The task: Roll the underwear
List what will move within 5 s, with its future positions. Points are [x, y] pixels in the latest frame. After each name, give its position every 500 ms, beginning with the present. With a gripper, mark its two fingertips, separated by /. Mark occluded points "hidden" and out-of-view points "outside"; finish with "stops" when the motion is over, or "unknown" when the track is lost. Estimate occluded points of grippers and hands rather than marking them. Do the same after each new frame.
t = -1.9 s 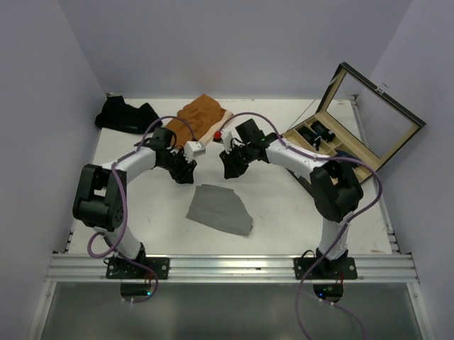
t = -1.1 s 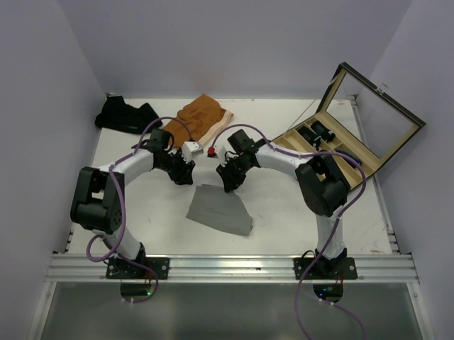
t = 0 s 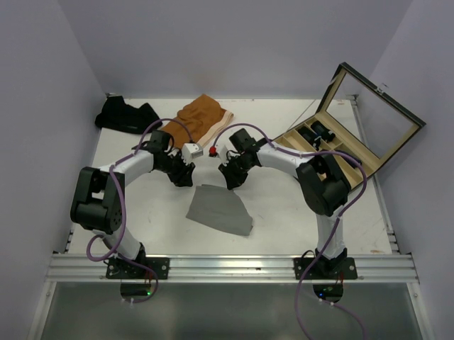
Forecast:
grey underwear: [219, 210] [219, 210] [219, 210] [219, 210] [219, 210] [220, 210] [221, 210] [222, 210] [222, 210] [222, 210] [217, 199]
robot's left gripper: [189, 178]/[193, 184] [189, 178]/[193, 184] [189, 178]/[193, 185] [189, 178]/[193, 185] [189, 178]/[193, 185] [189, 178]/[193, 185] [189, 178]/[193, 185] [190, 178]/[194, 185] [210, 169]/[210, 178] [212, 184]/[211, 189] [211, 181]/[211, 181]
robot's right gripper: [228, 188]/[229, 187] [229, 189]/[229, 189] [232, 189]/[232, 189] [231, 188]/[233, 185] [229, 190]/[230, 188] [229, 189]/[229, 189] [233, 192]/[233, 192] [235, 193]/[236, 192] [240, 190]/[245, 183] [252, 200]/[257, 195] [252, 192]/[258, 188]

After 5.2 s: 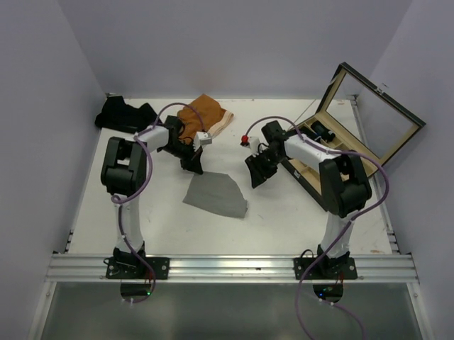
grey underwear: [215, 194] [213, 190] [214, 190] [213, 190] [214, 193] [216, 198] [215, 200] [216, 200] [219, 201] [224, 203] [223, 204]
robot's left gripper: [203, 173]/[203, 173] [193, 174]/[193, 174] [194, 174]/[194, 174] [194, 174]/[194, 174] [193, 173]/[193, 173] [194, 201]/[194, 201] [191, 193]/[192, 198] [194, 188]/[196, 193] [200, 195]/[200, 201] [204, 188]/[205, 194] [197, 177]/[198, 185]
robot's right gripper: [253, 187]/[258, 182] [239, 165]/[244, 161] [213, 168]/[217, 163] [214, 170]/[214, 170] [215, 177]/[215, 177] [220, 206]/[221, 202] [232, 188]/[235, 184] [240, 196]/[243, 193] [244, 200]/[246, 197] [243, 215]/[245, 213] [241, 214]/[242, 211]

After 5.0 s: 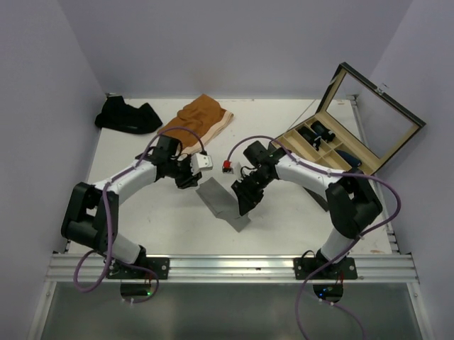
grey underwear: [223, 204] [222, 205] [215, 209] [215, 209] [214, 210] [213, 212] [212, 214] [211, 215] [213, 210] [217, 199] [215, 195]
robot's left gripper: [197, 177]/[198, 185] [197, 178]/[200, 184] [198, 176]/[202, 180] [200, 177]/[203, 182] [198, 174]/[200, 180] [226, 167]/[225, 174] [213, 178]/[212, 184] [190, 172]/[193, 178] [190, 164]/[194, 169] [192, 165]/[196, 170] [196, 180]/[199, 185]
robot's right gripper: [241, 214]/[242, 211] [238, 215]/[241, 213] [224, 215]/[226, 212] [218, 178]/[223, 175] [226, 178]/[229, 177] [246, 197]/[247, 196] [237, 210]/[237, 208] [214, 243]/[214, 241] [220, 241]/[220, 240] [244, 199]/[245, 198] [252, 188]/[253, 187]

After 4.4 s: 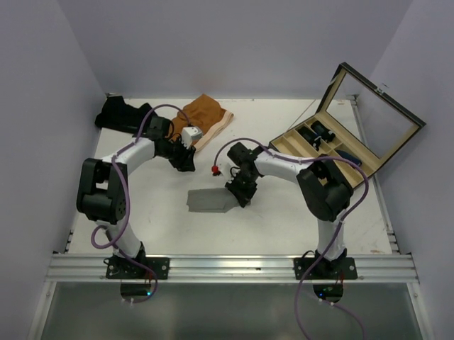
grey underwear: [217, 200] [216, 195] [214, 191] [215, 189] [215, 189] [215, 189] [215, 190] [215, 190] [215, 190] [215, 192] [212, 185]
robot's left gripper: [191, 165]/[195, 169] [197, 179]/[200, 183] [192, 197]/[193, 203] [201, 205]/[201, 214] [188, 165]/[197, 188] [195, 187]/[194, 205] [204, 210]/[199, 220] [207, 215]/[204, 220] [208, 214]/[208, 214] [210, 217]/[210, 217] [211, 206]/[211, 206]
robot's right gripper: [243, 205]/[243, 205] [252, 188]/[253, 187] [234, 177]/[235, 176] [225, 170]/[227, 168] [220, 182]/[222, 181] [213, 197]/[215, 197] [212, 206]/[214, 206] [213, 206]/[214, 206] [213, 206]/[215, 205] [232, 186]/[238, 180] [228, 202]/[230, 194]

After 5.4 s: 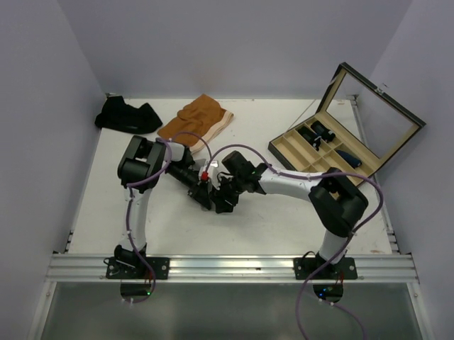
grey underwear: [211, 186] [211, 186] [209, 188] [209, 194] [209, 199] [209, 199] [206, 197] [206, 195] [207, 197] [204, 203] [203, 204]
robot's left gripper: [211, 208]/[211, 208] [211, 208]/[211, 208] [209, 210]/[209, 210] [190, 186]/[193, 192] [193, 209]/[193, 217] [204, 217]/[202, 226] [205, 220]/[205, 220] [208, 219]/[208, 219] [204, 220]/[204, 220] [202, 224]/[202, 224] [202, 224]/[202, 224]
robot's right gripper: [216, 212]/[218, 201] [214, 211]/[215, 201] [213, 210]/[213, 209] [211, 221]/[211, 221] [211, 218]/[211, 218] [211, 218]/[211, 218] [211, 216]/[212, 217] [228, 181]/[233, 178] [228, 194]/[229, 190] [210, 222]/[208, 212] [209, 226]/[207, 218]

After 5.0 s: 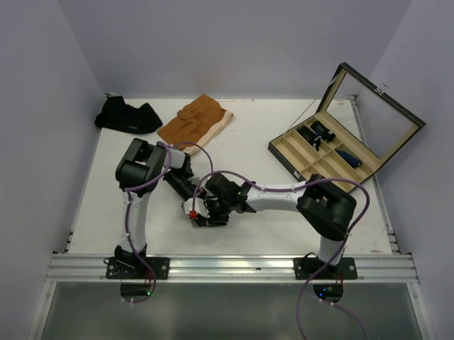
robot's left gripper: [202, 224]/[202, 224] [200, 217]/[200, 220] [179, 163]/[189, 180] [177, 169]/[187, 189] [195, 211]/[193, 227] [205, 223]/[202, 232] [206, 228]/[205, 228] [208, 228]/[208, 228] [202, 223]/[202, 223] stops
robot's right gripper: [209, 226]/[207, 219] [208, 227]/[208, 226] [210, 229]/[210, 229] [210, 228]/[210, 228] [210, 227]/[210, 227] [210, 227]/[210, 227] [213, 223]/[214, 222] [233, 189]/[235, 185] [227, 201]/[228, 195] [206, 225]/[205, 215] [206, 222]/[206, 221]

